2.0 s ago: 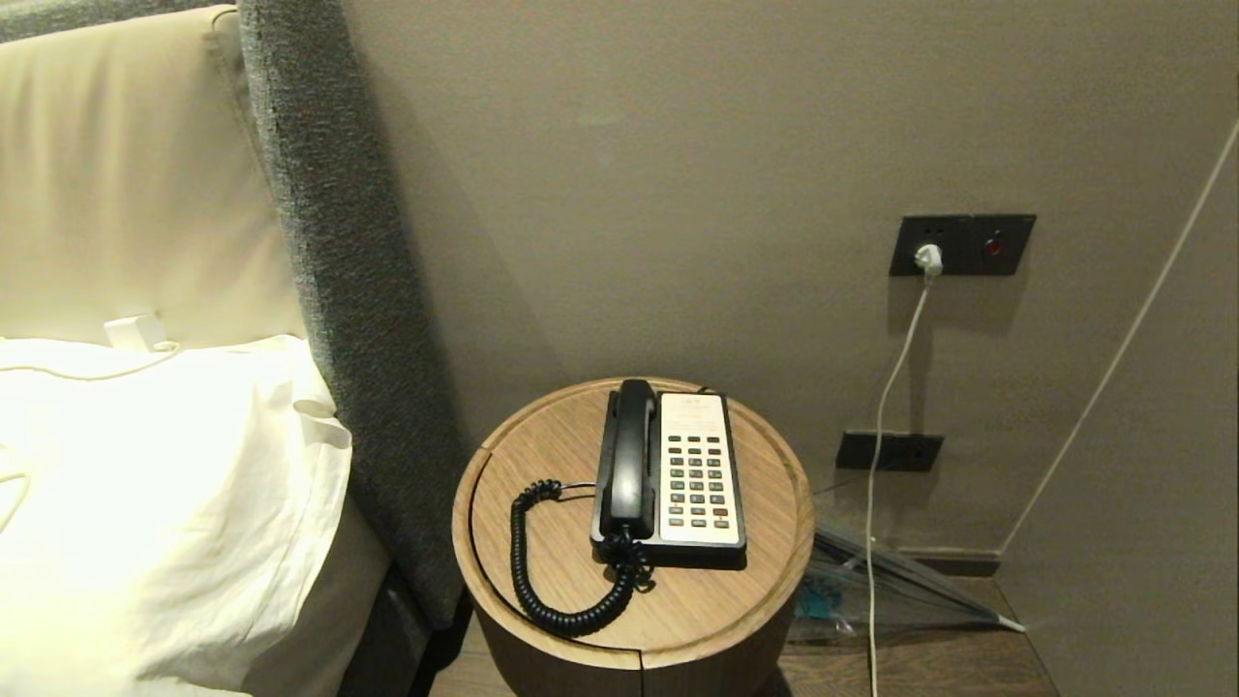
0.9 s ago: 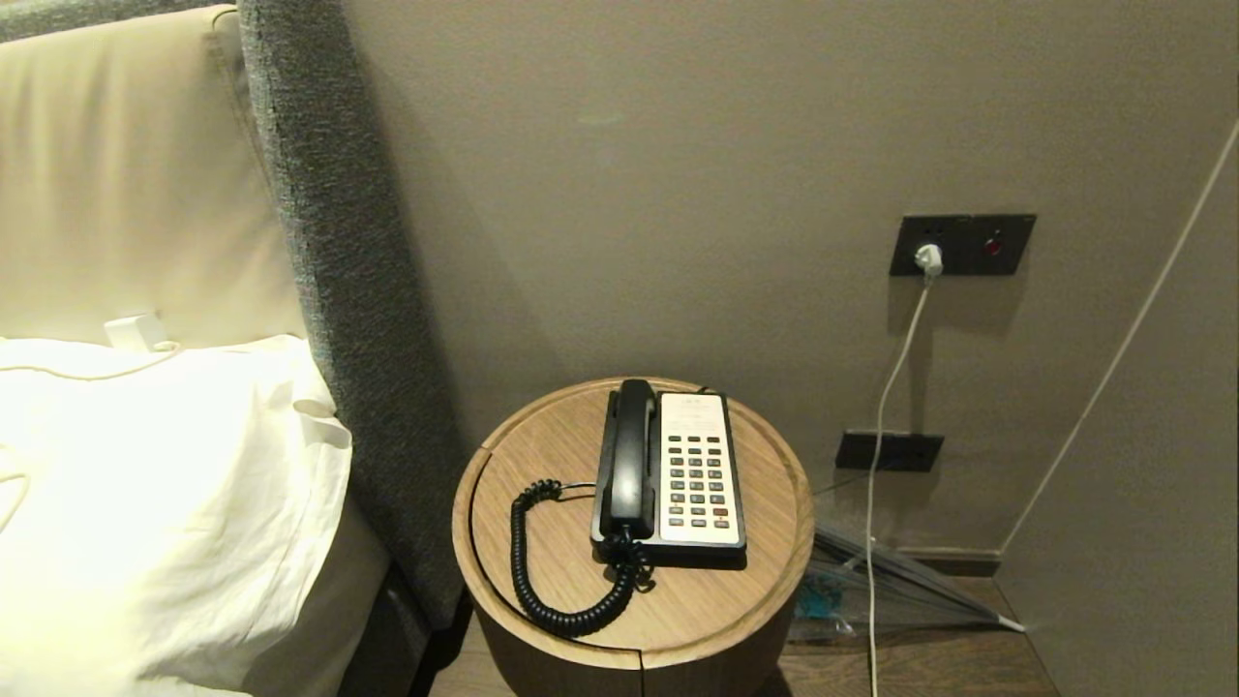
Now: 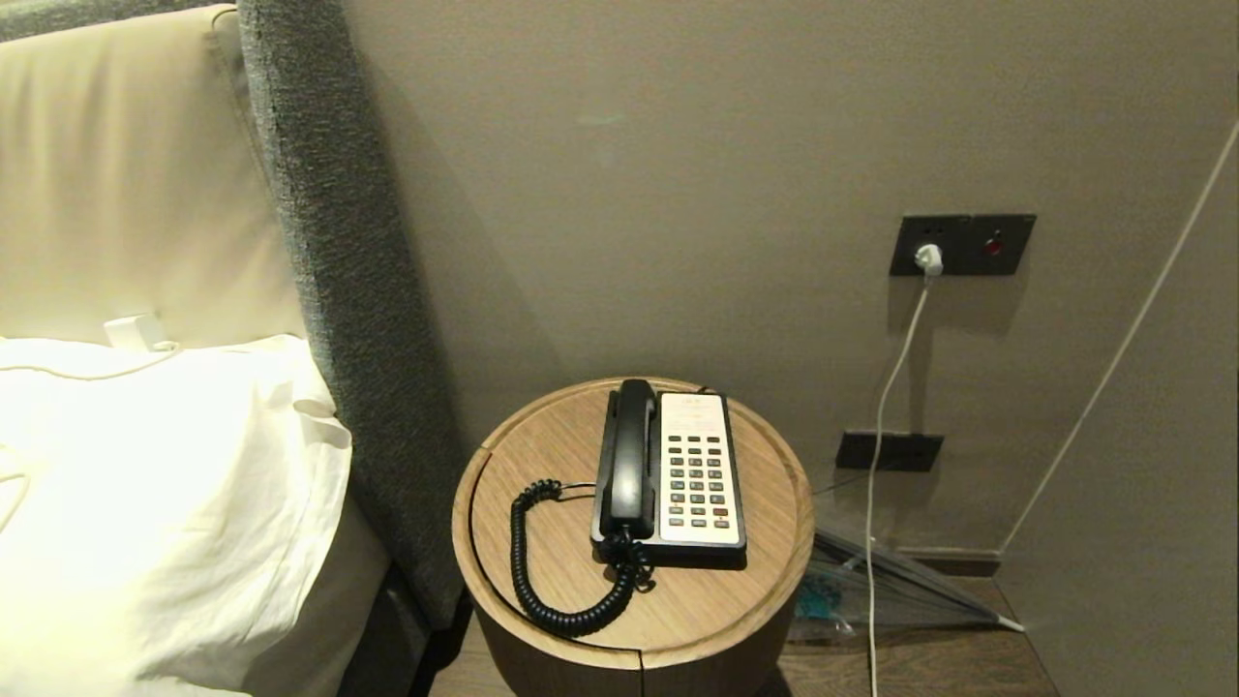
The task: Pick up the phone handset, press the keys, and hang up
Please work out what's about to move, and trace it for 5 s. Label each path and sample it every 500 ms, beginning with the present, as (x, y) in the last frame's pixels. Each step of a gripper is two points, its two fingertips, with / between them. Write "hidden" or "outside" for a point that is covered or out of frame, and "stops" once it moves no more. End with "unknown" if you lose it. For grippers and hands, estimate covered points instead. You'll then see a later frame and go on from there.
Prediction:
robot's left gripper: outside outside (409, 277)/(413, 276) (555, 364)/(566, 364) (553, 375)/(617, 379) (583, 398)/(664, 400) (576, 420)/(659, 431) (581, 430)/(665, 441) (583, 430)/(661, 441) (606, 433)/(639, 438) (609, 432)/(642, 436)

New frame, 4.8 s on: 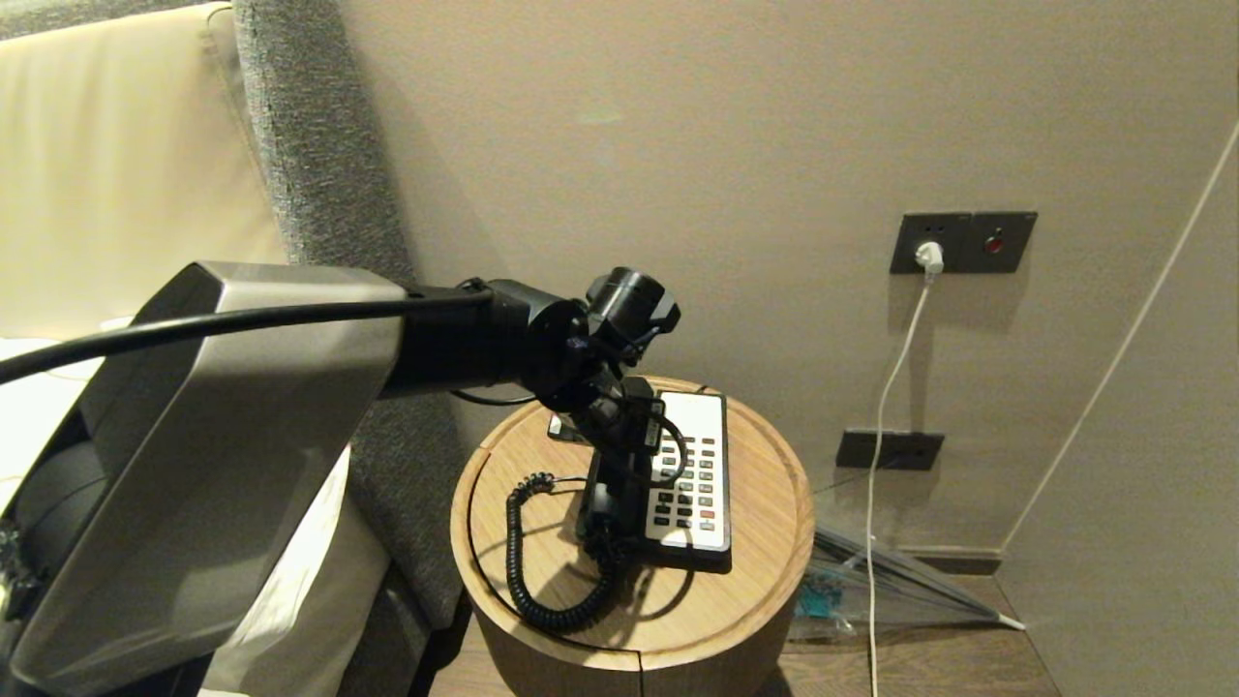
black phone handset: (618, 457) (615, 453) (600, 433) (557, 374) (468, 335) (394, 327) (335, 344) (301, 348) (302, 358) (302, 372) (300, 385)
robot's left gripper: (608, 434)/(641, 438) (608, 426)/(641, 429) (593, 404)/(627, 405) (557, 363)/(594, 358) (463, 321)/(495, 291) (393, 331)/(409, 289) (340, 336)/(339, 288) (312, 351)/(300, 300) (319, 360)/(306, 311) (318, 369)/(305, 320) (313, 372)/(298, 323)

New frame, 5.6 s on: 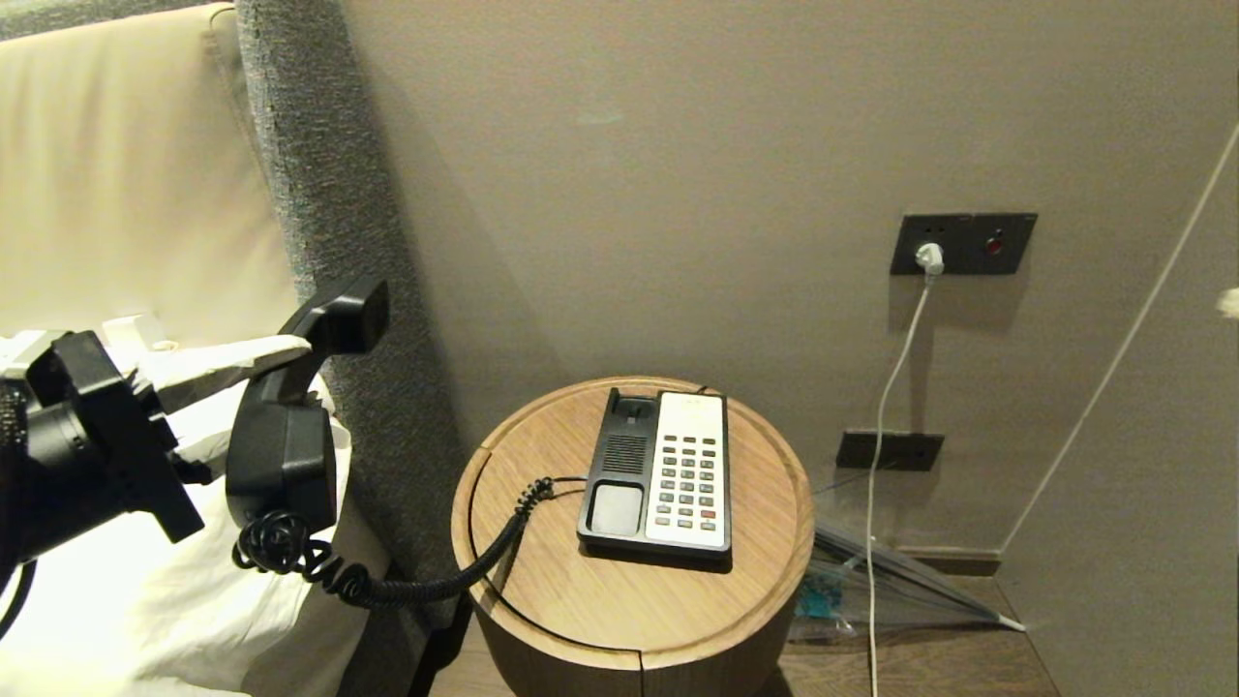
black phone handset: (298, 401) (307, 410) (316, 418) (319, 417) (325, 413) (327, 417) (328, 422) (329, 425) stops
robot's left gripper: (315, 398)/(303, 351) (325, 414)/(316, 370) (329, 412)/(320, 369) (333, 414)/(325, 371) (336, 413)/(327, 371) (339, 418)/(332, 377) (340, 421)/(333, 380) (340, 423)/(333, 382) stops
robot's right gripper: (1211, 286)/(1214, 286) (881, 253)/(883, 253) (755, 318)/(757, 318) (709, 358)/(712, 358) (681, 424)/(683, 424) (681, 436)/(682, 435) (678, 436)/(680, 436) (677, 436)/(680, 436) (668, 443)/(670, 442) stops

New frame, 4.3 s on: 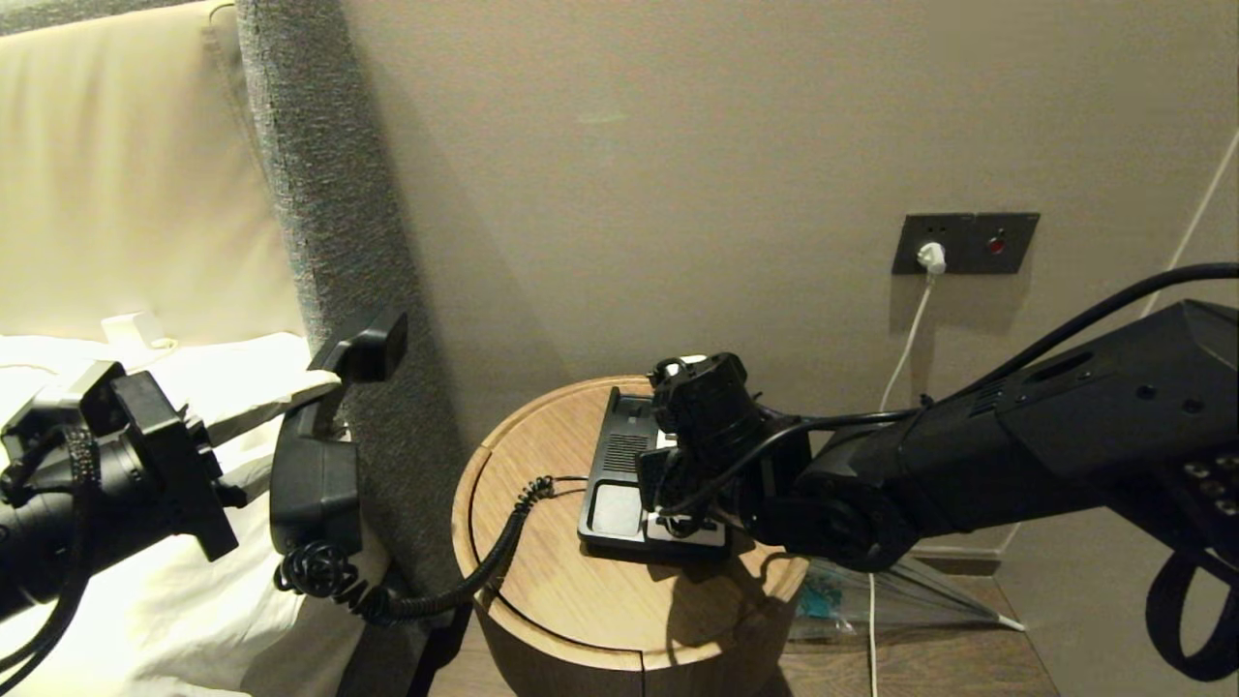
black phone handset: (327, 428) (326, 432) (325, 436) (323, 440) (326, 441) (329, 442) (329, 443) (329, 444) (329, 447) (328, 452) (326, 457)
robot's left gripper: (340, 426)/(332, 385) (339, 431)/(331, 390) (335, 435)/(327, 395) (336, 436)/(329, 395) (341, 437)/(334, 397) (341, 438)/(335, 398) (340, 440)/(333, 400) (341, 441)/(335, 401) (342, 441)/(335, 401) (341, 445)/(335, 404) (339, 454)/(332, 413)

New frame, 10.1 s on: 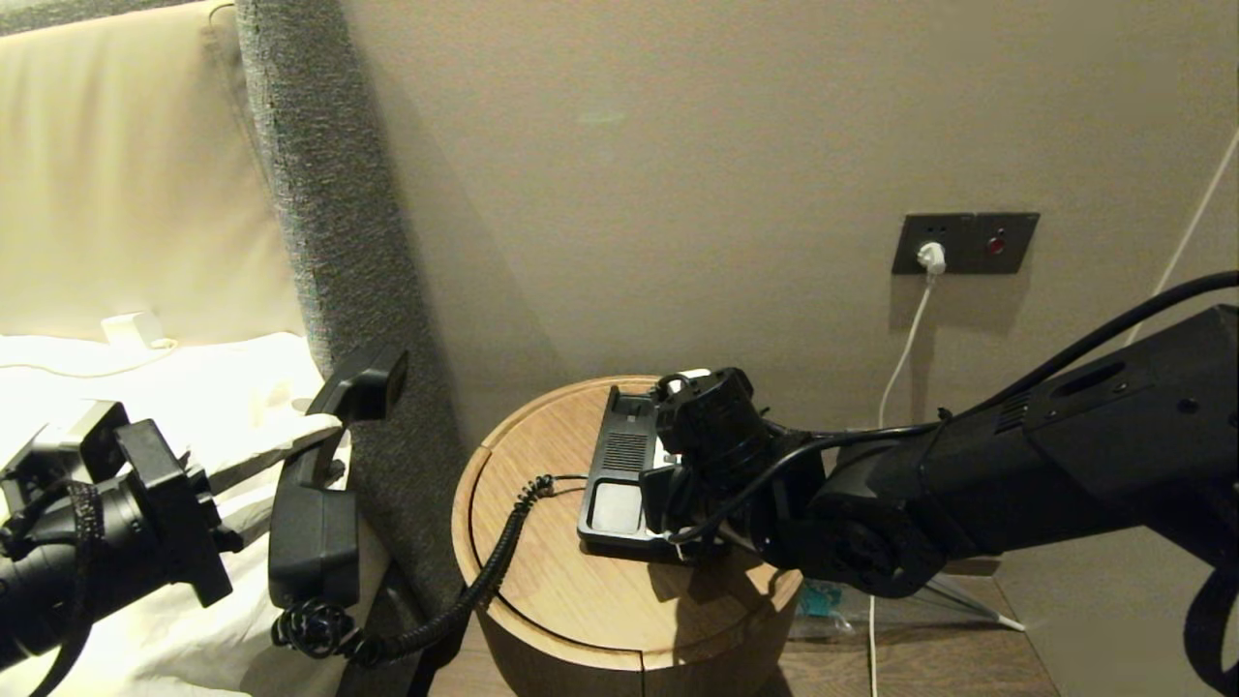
robot's right gripper: (668, 463)/(670, 463) (669, 469)/(671, 468) (669, 463)/(671, 462) (672, 469)/(674, 468) (670, 473)/(672, 473) (668, 474)/(669, 473) (669, 476)/(671, 476) (670, 470)/(672, 470) (683, 459)/(685, 459) (718, 462)/(720, 461) (723, 474)/(725, 474)

